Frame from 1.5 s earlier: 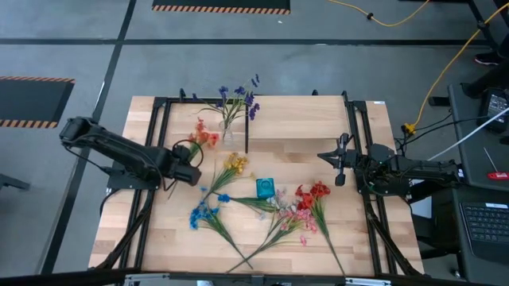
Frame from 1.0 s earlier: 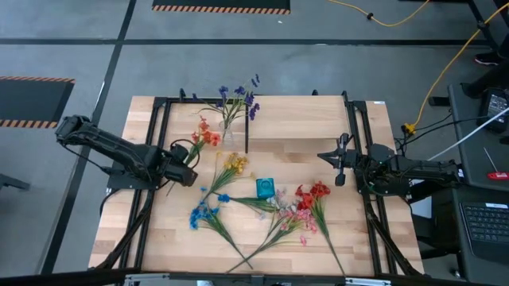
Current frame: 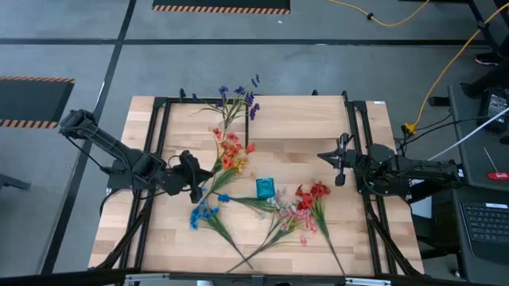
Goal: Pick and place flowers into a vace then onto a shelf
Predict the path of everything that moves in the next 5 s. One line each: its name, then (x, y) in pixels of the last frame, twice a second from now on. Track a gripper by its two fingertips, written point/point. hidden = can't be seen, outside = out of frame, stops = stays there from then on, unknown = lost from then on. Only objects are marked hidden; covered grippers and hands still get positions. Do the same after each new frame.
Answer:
orange flower bunch: (225, 161) (228, 146) (231, 130) (229, 114) (226, 101) (227, 100) (227, 102) (228, 106) (231, 106) (229, 107) (222, 111)
robot's left gripper: (214, 174)/(214, 174) (227, 163)/(227, 163) (230, 141)/(230, 141) (229, 122)/(229, 123) (226, 112)/(226, 112) (228, 111)/(228, 112) (226, 112)/(227, 113) (227, 116)/(227, 116) (229, 117)/(230, 119) (227, 118)/(230, 122) (223, 120)/(227, 126)

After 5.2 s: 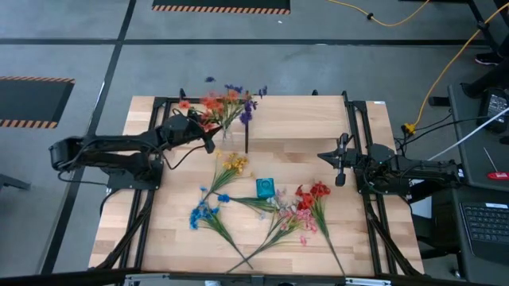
robot's left gripper: (219, 121)/(223, 126) (218, 128)/(220, 134) (217, 134)/(219, 140) (215, 144)/(217, 148) (215, 157)/(217, 161) (220, 170)/(220, 172) stops
robot's right gripper: (318, 156)/(318, 155) (318, 156)/(318, 155) (318, 156)/(318, 155) (318, 152)/(318, 152) (319, 151)/(319, 151) (318, 156)/(318, 156) (312, 167)/(312, 167) (301, 184)/(301, 184) (297, 207)/(297, 207) (291, 218)/(291, 218) (285, 221)/(285, 221)

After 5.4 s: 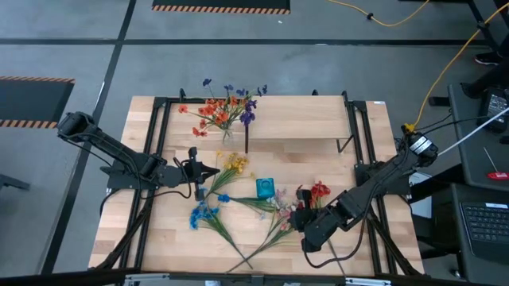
robot's right gripper: (289, 222)/(289, 221) (293, 221)/(293, 220) (320, 220)/(320, 220) (326, 221)/(326, 221) (326, 217)/(326, 217) (322, 221)/(323, 220) (320, 224)/(324, 216) (319, 226)/(324, 217) stops

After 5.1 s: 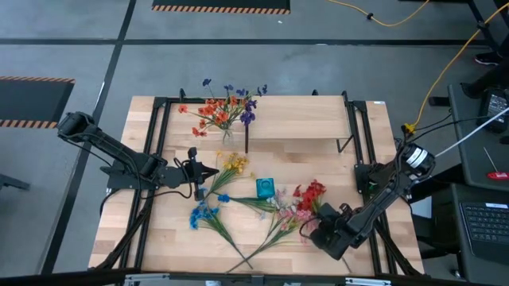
red flower bunch: (318, 212) (317, 199) (316, 186) (307, 169) (291, 150) (273, 145) (256, 148) (254, 151) (252, 154) stops
robot's left gripper: (219, 171)/(219, 171) (219, 171)/(219, 171) (219, 171)/(219, 171) (220, 174)/(220, 174) (222, 167)/(222, 167) (225, 164)/(225, 164) (226, 158)/(227, 162) (225, 151)/(227, 163) (238, 156)/(239, 168) (254, 156)/(255, 168) (255, 159)/(255, 165)
robot's right gripper: (321, 224)/(325, 220) (322, 209)/(322, 209) (322, 196)/(322, 196) (316, 180)/(316, 180) (300, 158)/(300, 158) (282, 152)/(282, 152) (261, 155)/(261, 154) (249, 160)/(249, 159) stops

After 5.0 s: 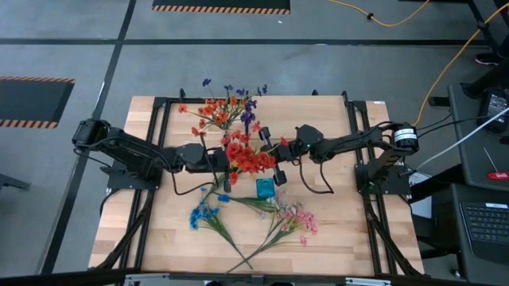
orange flower bunch: (215, 118) (215, 118) (215, 118) (215, 117) (215, 117) (215, 114) (214, 114) (214, 114) (214, 114) (216, 112) (219, 108)
red flower bunch: (251, 156) (246, 153) (233, 147) (218, 132) (219, 124) (220, 117) (221, 116) (221, 117) (221, 120) (222, 118) (225, 113)
robot's left gripper: (255, 159)/(255, 165) (252, 159)/(252, 160) (239, 153)/(240, 153) (224, 136)/(224, 136) (226, 128)/(227, 128) (227, 120)/(227, 121) stops

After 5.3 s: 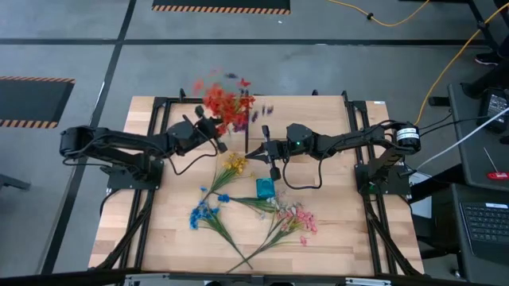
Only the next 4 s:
red flower bunch: (227, 110) (225, 108) (223, 106) (221, 106) (219, 109) stops
robot's left gripper: (231, 118)/(232, 119) (231, 118)/(232, 118) (229, 118)/(229, 118) (229, 117)/(231, 119) (226, 116)/(230, 122) (221, 114)/(226, 121) (218, 114)/(222, 120) (221, 121)/(221, 121) (220, 121)/(221, 123)

